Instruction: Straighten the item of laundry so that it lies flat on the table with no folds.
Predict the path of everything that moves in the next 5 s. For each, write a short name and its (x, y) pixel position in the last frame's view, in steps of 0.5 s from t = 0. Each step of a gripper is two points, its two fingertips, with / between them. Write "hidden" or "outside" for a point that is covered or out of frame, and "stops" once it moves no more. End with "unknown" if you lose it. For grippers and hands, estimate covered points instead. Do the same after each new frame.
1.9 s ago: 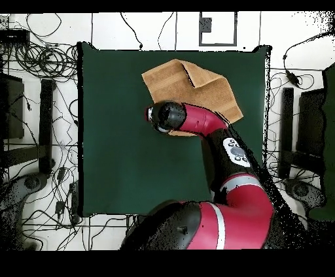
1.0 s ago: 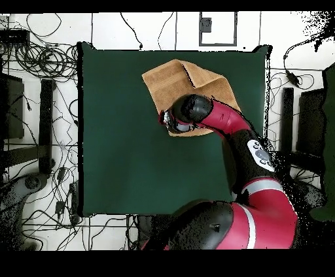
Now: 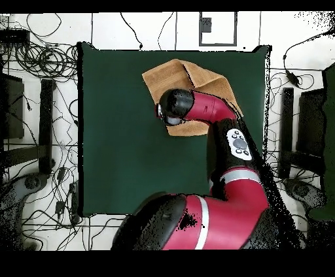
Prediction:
tan towel: (191, 98) (191, 98) (191, 98) (191, 98) (191, 98) (191, 98) (191, 98) (191, 98) (192, 97) (192, 95) (193, 89)
gripper: (162, 113)/(172, 114) (163, 112)/(172, 112) (162, 111)/(172, 111) (162, 106)/(172, 107) (168, 101)/(178, 102) (182, 93)/(193, 94) (187, 85)/(198, 86) (193, 78)/(203, 78) (194, 78)/(204, 77) (194, 77)/(204, 76) (199, 67)/(209, 68)

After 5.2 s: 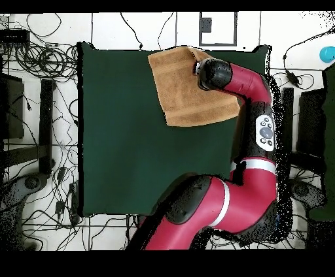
gripper: (200, 65)/(209, 67) (201, 64)/(210, 66) (200, 64)/(210, 66) (200, 65)/(210, 67) (201, 66)/(211, 67) (202, 66)/(212, 67) (204, 65)/(214, 66) (204, 65)/(214, 66) (205, 62)/(215, 63) (210, 47)/(220, 46) (212, 45)/(223, 44)

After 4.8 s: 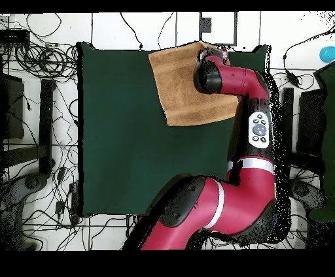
gripper: (210, 46)/(221, 45) (212, 45)/(223, 44) (203, 67)/(213, 68) (197, 78)/(207, 79) (196, 79)/(206, 80) (196, 78)/(205, 79) (193, 77)/(202, 79) (192, 76)/(201, 79) (188, 78)/(198, 80) (181, 83)/(190, 86) (174, 88)/(183, 90)

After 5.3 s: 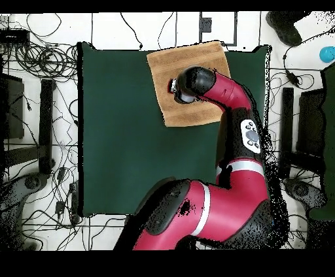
gripper: (172, 89)/(181, 91) (172, 88)/(181, 91) (172, 88)/(181, 91) (170, 91)/(178, 95) (166, 97)/(174, 101) (165, 97)/(173, 102) (165, 97)/(173, 102) (165, 97)/(173, 101) (165, 97)/(173, 102) (165, 99)/(173, 103) (165, 107)/(173, 111)

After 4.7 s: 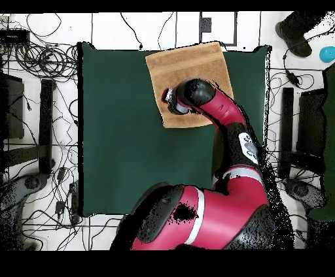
gripper: (165, 99)/(173, 103) (165, 109)/(173, 113) (165, 119)/(173, 123) (165, 127)/(174, 131) (166, 130)/(175, 134) (164, 134)/(173, 138) (166, 135)/(175, 139) (167, 136)/(175, 140) (170, 135)/(179, 139) (171, 134)/(180, 137) (175, 130)/(177, 131)

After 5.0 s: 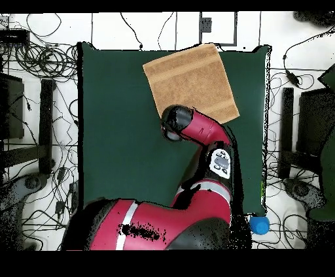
tan towel: (191, 91) (191, 91) (192, 90) (191, 92) (189, 96) (187, 100) (185, 105) (182, 111) (179, 116) (178, 119) (177, 121)
gripper: (172, 132)/(179, 134) (179, 126)/(179, 126) (181, 122)/(181, 122) (180, 128)/(180, 128) (176, 136)/(177, 136) (172, 139)/(172, 140) (169, 144)/(169, 144) (164, 148)/(164, 148) (159, 154)/(160, 154) (157, 157)/(157, 157) (153, 159)/(153, 159)

